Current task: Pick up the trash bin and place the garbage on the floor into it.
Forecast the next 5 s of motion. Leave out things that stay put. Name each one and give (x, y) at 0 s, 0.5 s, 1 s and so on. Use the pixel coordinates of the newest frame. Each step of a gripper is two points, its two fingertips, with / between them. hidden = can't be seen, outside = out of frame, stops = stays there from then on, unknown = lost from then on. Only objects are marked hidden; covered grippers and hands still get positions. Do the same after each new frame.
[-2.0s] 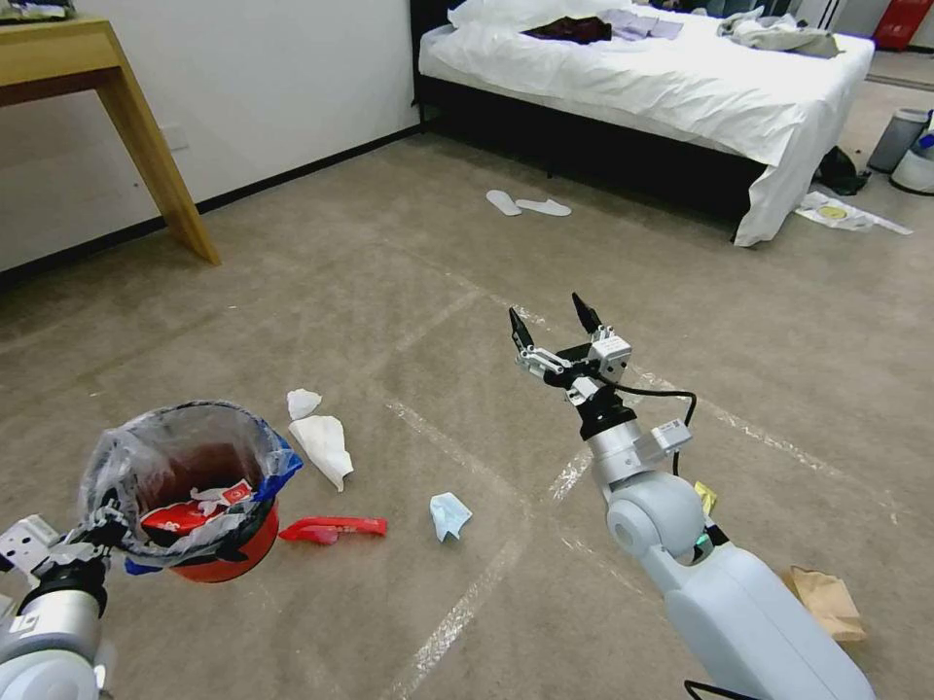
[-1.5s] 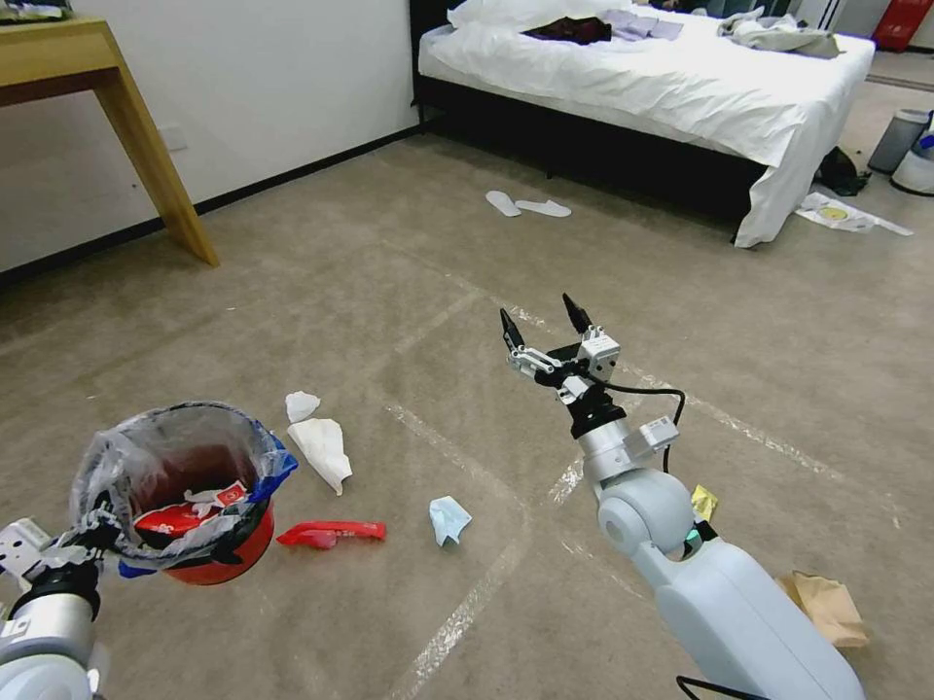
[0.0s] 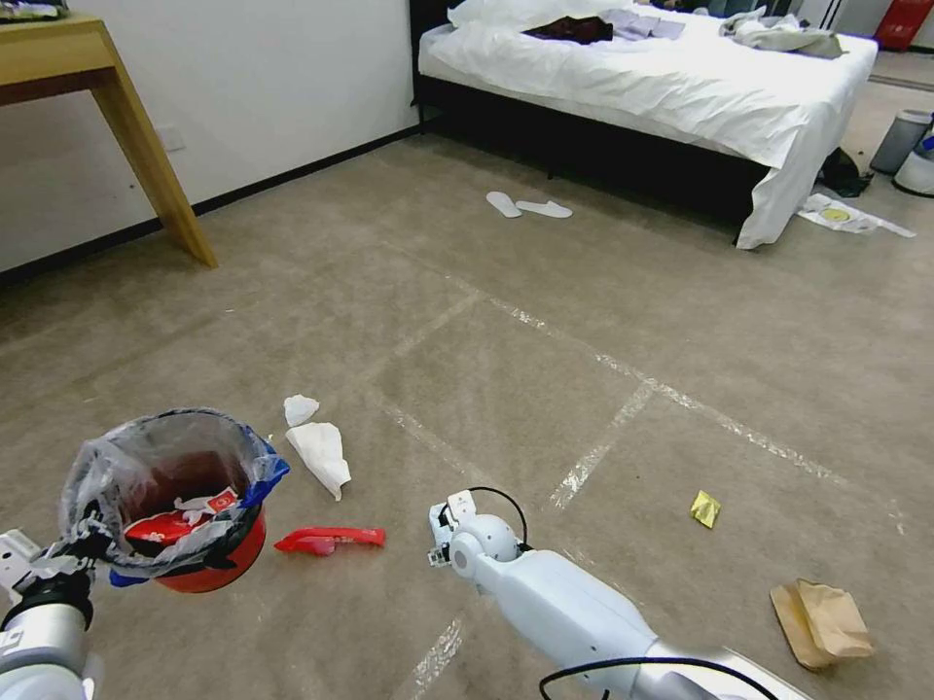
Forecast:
red trash bin with plastic liner: (172, 500) (170, 499) (166, 501) (168, 500) (174, 499) (189, 494) (209, 486) (227, 480) (239, 476) (249, 472) (249, 469)
light blue face mask: (450, 524) hidden hidden (448, 525) (446, 523) (436, 465) (422, 369) (383, 339) (308, 406) (249, 459) (252, 455)
robot's left gripper: (94, 507)/(96, 505) (91, 508)/(94, 506) (87, 510)/(89, 508) (85, 511)/(88, 508) (96, 509)/(99, 507) (97, 509)/(99, 507) (122, 499)/(125, 497) (160, 482)/(162, 480) (176, 476)/(178, 475) (176, 472)/(178, 470) (174, 467)/(176, 466)
robot's right gripper: (483, 533)/(437, 550) (458, 527)/(416, 543) (470, 518)/(430, 535) (465, 523)/(435, 536) (453, 531)/(446, 535) (435, 511)/(434, 511) (448, 404)/(448, 404) (373, 331)/(373, 331) (293, 412)/(292, 413) (265, 492)/(265, 492) (270, 486)/(270, 486)

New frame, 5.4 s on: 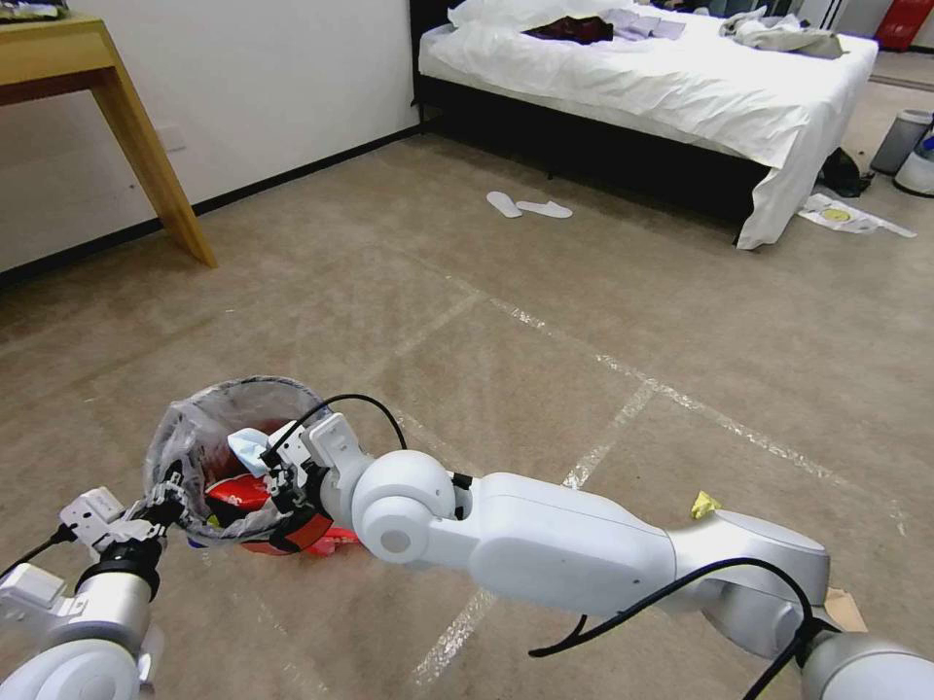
red trash bin with plastic liner: (248, 467) (254, 470) (255, 472) (255, 475) (248, 475) (239, 477) (231, 473) (222, 471) (218, 467) (213, 464) (210, 459)
light blue face mask: (254, 452) (251, 452) hidden hidden (260, 478) (264, 478) (254, 475) (242, 475) (238, 472) (234, 468) (231, 464)
robot's left gripper: (177, 467)/(179, 465) (178, 469)/(180, 468) (180, 470)/(182, 469) (180, 474)/(182, 472) (176, 475)/(178, 473) (169, 476)/(171, 474) (156, 474)/(158, 472) (143, 473)/(145, 471) (139, 470)/(141, 469) (134, 465)/(137, 463) (129, 464)/(131, 463)
robot's right gripper: (275, 470)/(274, 470) (270, 469)/(270, 469) (279, 469)/(257, 485) (295, 460)/(240, 503) (282, 435)/(211, 478) (267, 375)/(185, 407) (337, 244)/(257, 252) (543, 161)/(476, 168) (647, 201)/(576, 210) (748, 250)/(670, 248) (750, 286)/(669, 285)

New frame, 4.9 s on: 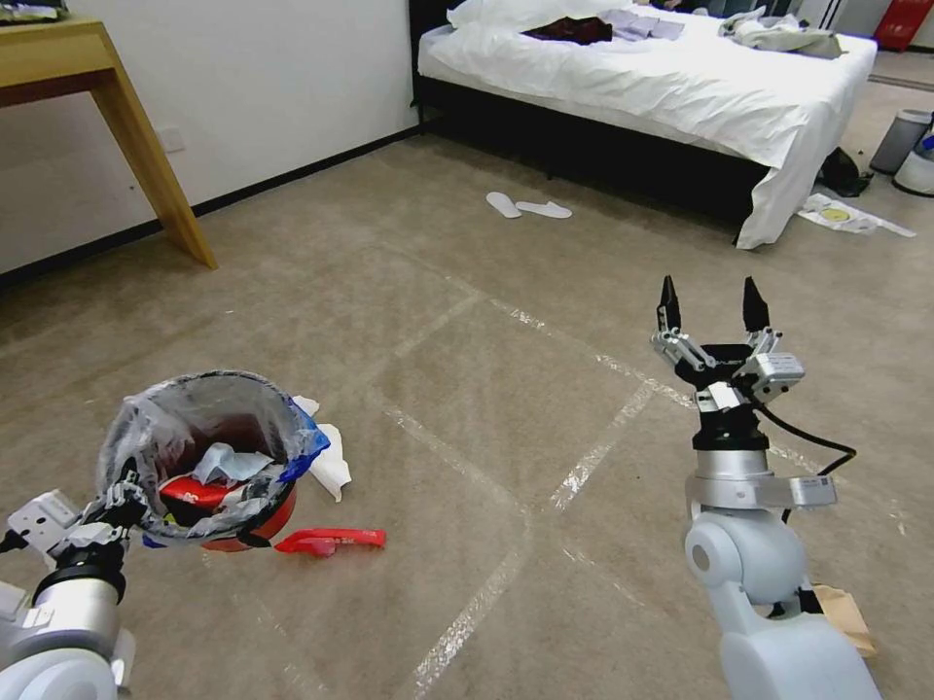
red trash bin with plastic liner: (210, 461) (203, 464) (206, 462) (197, 464) (189, 466) (184, 467) (181, 467) (178, 467) (171, 467) (165, 467) (159, 467)
light blue face mask: (231, 465) (223, 468) (226, 467) (218, 468) (209, 470) (205, 471) (203, 472) (200, 472) (194, 472) (189, 471) (184, 471)
robot's left gripper: (130, 465)/(132, 463) (120, 469)/(123, 467) (126, 467)/(128, 465) (116, 469)/(118, 467) (104, 473)/(107, 471) (97, 472)/(100, 470) (97, 472)/(100, 470) (93, 474)/(96, 472) (88, 474)/(90, 472) (80, 476)/(82, 474) (73, 475)/(76, 473)
robot's right gripper: (753, 282)/(672, 280) (730, 301)/(651, 301) (711, 303)/(634, 304) (701, 302)/(626, 304) (699, 301)/(624, 304) (694, 306)/(619, 309) (692, 305)/(618, 310) (686, 308)/(612, 313) (685, 309)/(611, 314) (687, 309)/(612, 314) (678, 309)/(603, 316)

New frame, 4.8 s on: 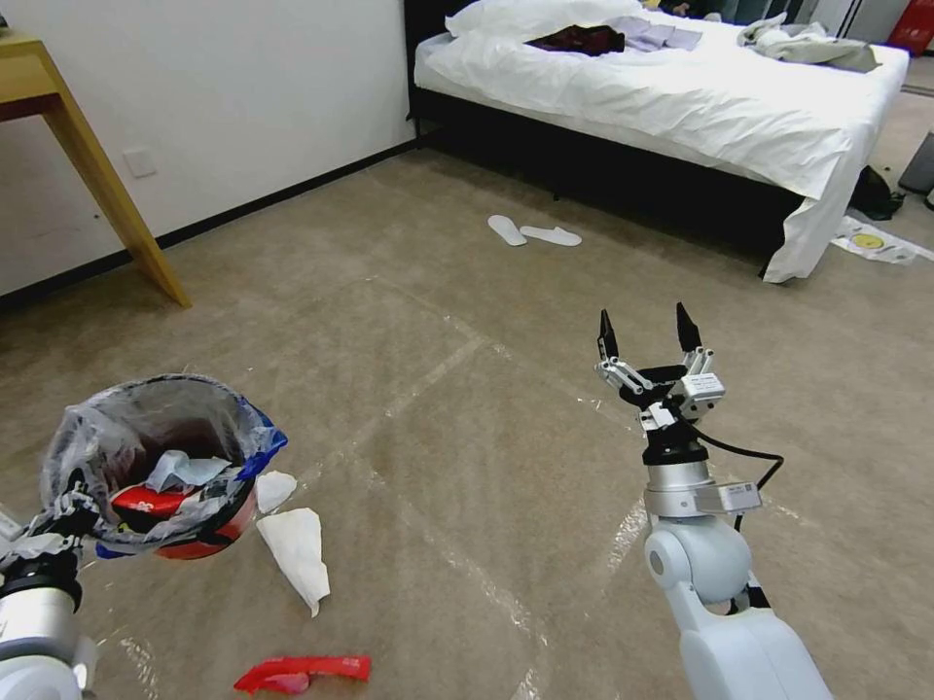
red trash bin with plastic liner: (161, 467) (157, 467) (153, 467) (149, 468) (146, 468) stops
light blue face mask: (185, 471) (182, 471) (178, 472) (175, 473) (172, 474) stops
robot's left gripper: (76, 476)/(78, 474) (73, 476)/(76, 474) (65, 477)/(68, 475) (63, 479)/(65, 477) (57, 480)/(59, 478) stops
robot's right gripper: (680, 308)/(605, 315) (675, 310)/(600, 318) (666, 312)/(592, 320) (663, 310)/(589, 319) (656, 309)/(582, 318) (652, 309)/(578, 319) (647, 309)/(573, 320) (638, 311)/(566, 323) (615, 318)/(544, 333) (601, 320)/(532, 335) (596, 322)/(527, 338)

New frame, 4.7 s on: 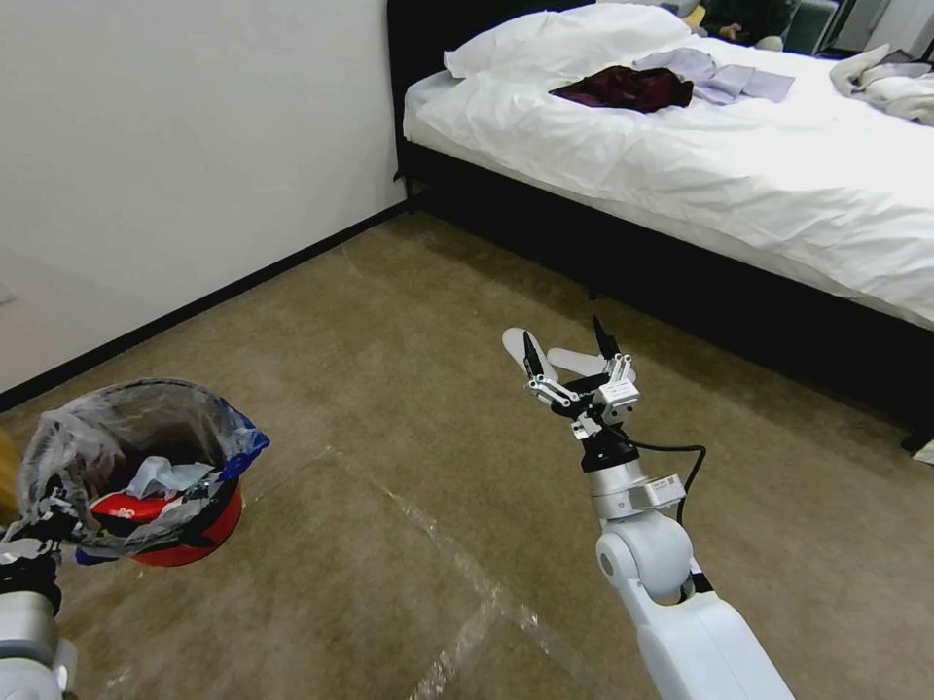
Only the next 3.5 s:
red trash bin with plastic liner: (142, 473) (143, 474) (143, 475) (145, 476) (149, 476) (154, 477) (161, 476) (171, 474)
light blue face mask: (168, 478) (169, 480) (169, 481) (171, 481) (175, 482) (180, 482) (186, 482) (195, 479)
robot's left gripper: (54, 482)/(56, 480) (56, 484)/(59, 482) (58, 485)/(60, 482) (58, 485)/(60, 483) (63, 484)/(66, 482) (71, 487)/(74, 485) (76, 486)/(78, 484) (92, 481)/(94, 479)
robot's right gripper: (597, 320)/(528, 336) (594, 323)/(526, 338) (591, 322)/(523, 339) (586, 326)/(518, 342) (565, 330)/(497, 348) (543, 339)/(477, 359) (542, 343)/(476, 363) (552, 345)/(485, 362)

